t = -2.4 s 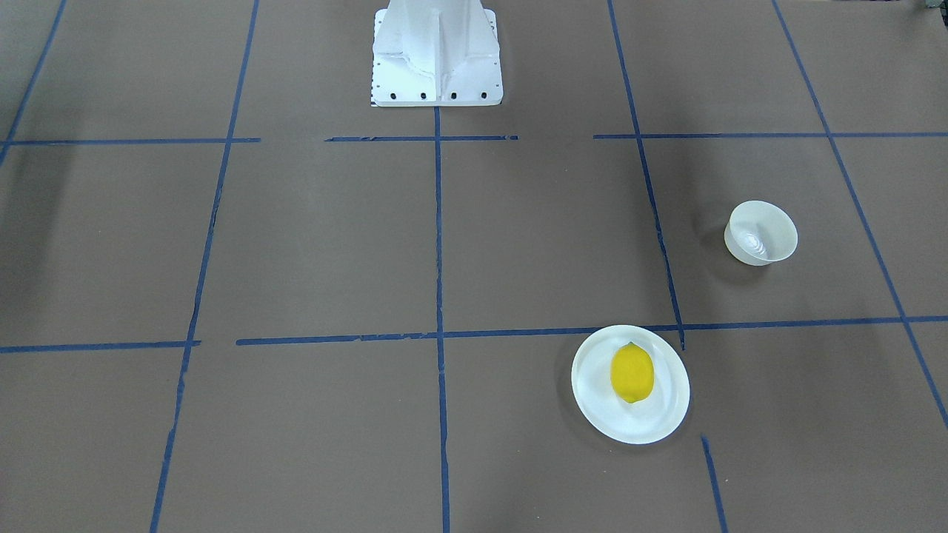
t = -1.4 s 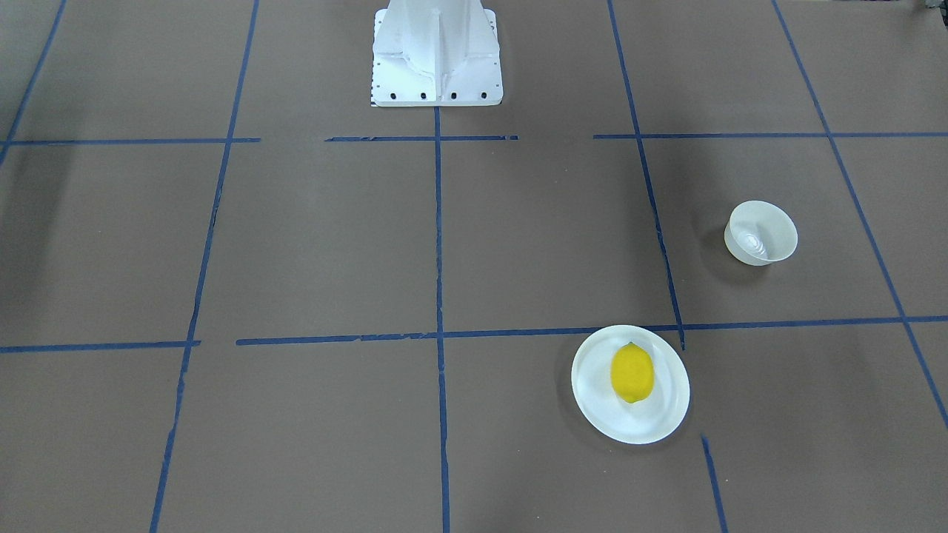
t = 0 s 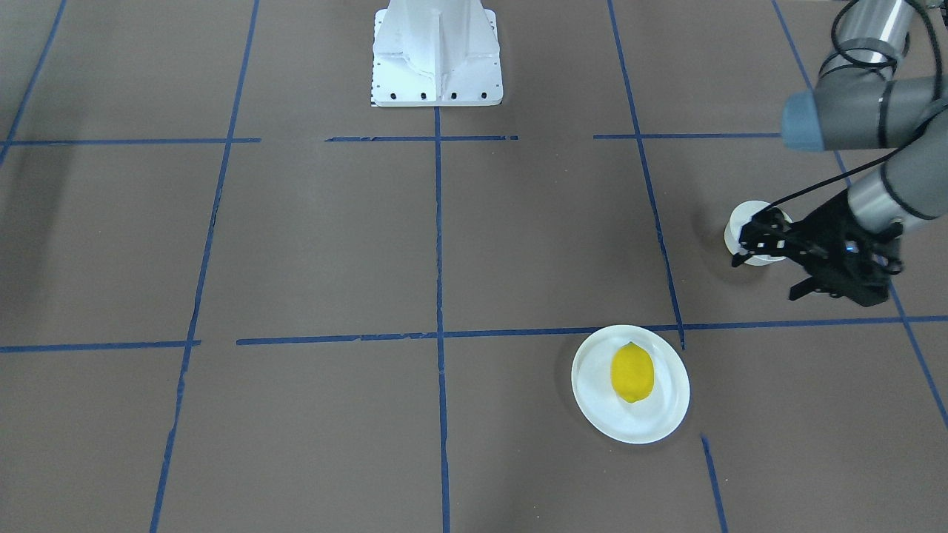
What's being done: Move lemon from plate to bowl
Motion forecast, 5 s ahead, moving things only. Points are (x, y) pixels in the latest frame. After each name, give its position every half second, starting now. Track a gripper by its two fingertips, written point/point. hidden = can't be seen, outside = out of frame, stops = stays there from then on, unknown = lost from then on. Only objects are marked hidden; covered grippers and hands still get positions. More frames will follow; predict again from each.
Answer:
yellow lemon: (633, 373) (633, 373) (633, 373) (633, 373) (633, 373) (665, 342) (715, 295) (764, 248) (768, 236) (771, 227) (769, 223)
robot's left gripper: (791, 298)/(737, 267) (719, 360)/(661, 335) (674, 381)/(617, 363) (656, 386)/(600, 370) (656, 392)/(600, 377) (648, 393)/(606, 381) (683, 348)/(645, 335) (772, 263)/(736, 254) (791, 234)/(754, 226) (785, 235)/(749, 227) (777, 239)/(741, 230)

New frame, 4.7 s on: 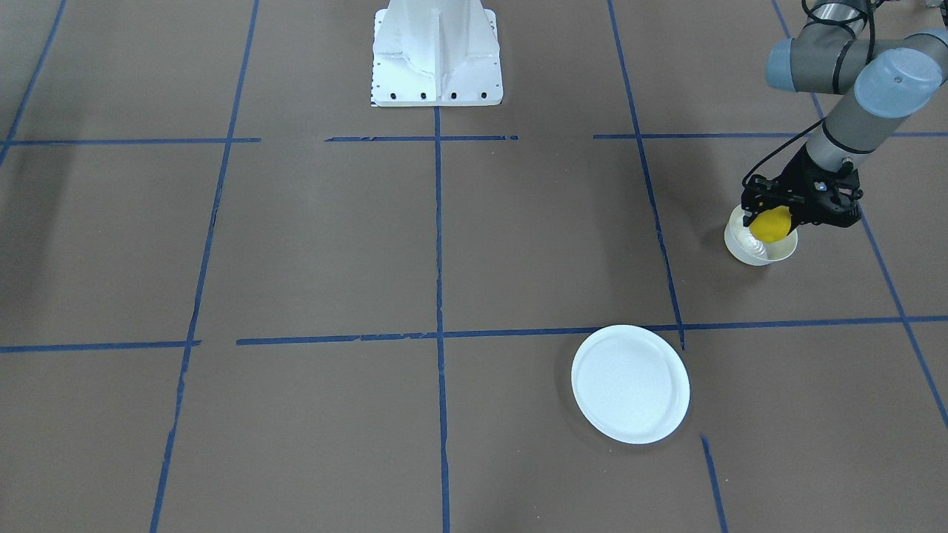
robot's left gripper: (780, 236)/(744, 228) (781, 240)/(739, 230) (813, 243)/(761, 229) outside/(932, 210) outside outside outside outside stops

